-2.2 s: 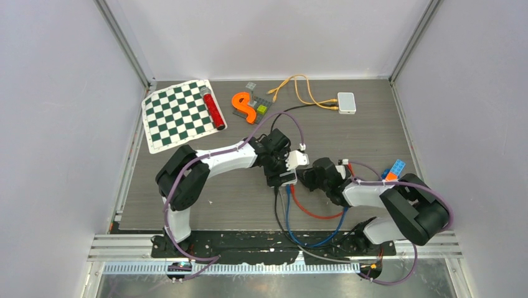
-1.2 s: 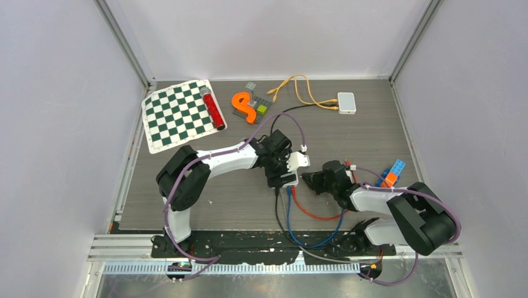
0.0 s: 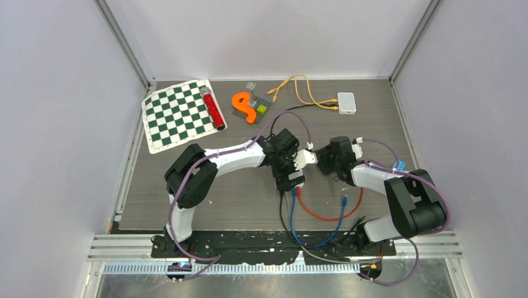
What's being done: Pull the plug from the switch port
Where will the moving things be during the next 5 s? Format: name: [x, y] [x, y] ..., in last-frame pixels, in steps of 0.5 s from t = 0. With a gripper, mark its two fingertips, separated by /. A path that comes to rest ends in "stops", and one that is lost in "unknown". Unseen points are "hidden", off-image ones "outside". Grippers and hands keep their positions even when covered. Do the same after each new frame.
robot's left gripper: [285, 169]/[290, 190] [284, 156]/[292, 178] [269, 142]/[283, 162] [264, 138]/[280, 157] [264, 138]/[280, 156] [252, 139]/[270, 157] [267, 146]/[280, 165] [278, 165]/[283, 187] [279, 164]/[283, 186] [280, 167]/[284, 188] [281, 169]/[284, 187]
robot's right gripper: [314, 153]/[318, 163] [332, 147]/[341, 157] [349, 166]/[362, 175] [350, 164]/[362, 171] [339, 164]/[351, 171] [332, 152]/[345, 157] [308, 177]/[319, 182] [302, 184]/[310, 192] [300, 183]/[308, 190] [300, 184]/[306, 190] [298, 187]/[303, 191]

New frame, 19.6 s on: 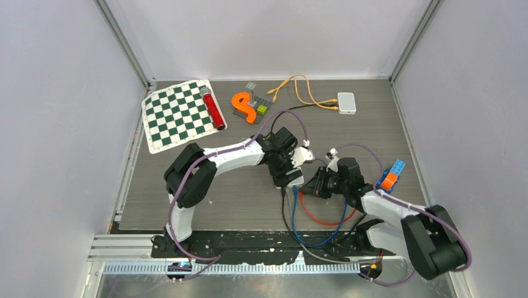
red ethernet cable: [342, 222] [343, 213] [334, 200] [331, 190] [330, 183] [331, 176] [332, 183] [329, 185] stops
robot's left gripper: [280, 170]/[285, 185] [275, 166]/[284, 186] [262, 154]/[277, 172] [251, 148]/[269, 164] [249, 147]/[268, 163] [244, 147]/[264, 163] [240, 148]/[260, 162] [240, 148]/[260, 163] [240, 148]/[261, 162] [238, 149]/[259, 161] [234, 148]/[256, 159]
robot's right gripper: [300, 190]/[302, 191] [312, 166]/[313, 167] [315, 143]/[317, 144] [315, 131]/[316, 132] [313, 140]/[314, 140] [306, 127]/[308, 127] [307, 140]/[309, 141] [303, 134]/[307, 136] [305, 134]/[314, 138] [306, 151]/[317, 155] [303, 161]/[314, 165]

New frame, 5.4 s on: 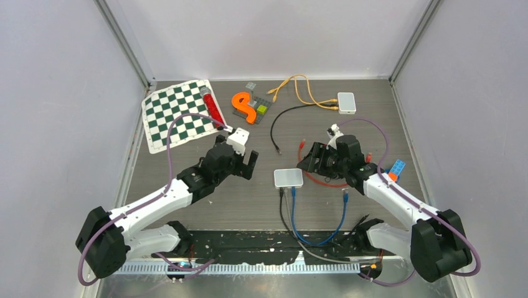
robot's left gripper: [232, 151]/[254, 162] [247, 151]/[264, 167] [273, 159]/[283, 180] [275, 165]/[282, 186] [275, 169]/[280, 188] [276, 170]/[280, 187] [276, 171]/[280, 187] [275, 171]/[280, 188] [268, 166]/[276, 187] [251, 140]/[268, 156] [266, 154]/[277, 171]
robot's right gripper: [298, 166]/[309, 169] [298, 175]/[309, 179] [298, 184]/[307, 190] [297, 186]/[304, 191] [296, 186]/[302, 190] [294, 186]/[299, 190] [291, 186]/[296, 189] [298, 181]/[306, 185] [301, 175]/[313, 180] [304, 173]/[318, 178] [300, 179]/[308, 182]

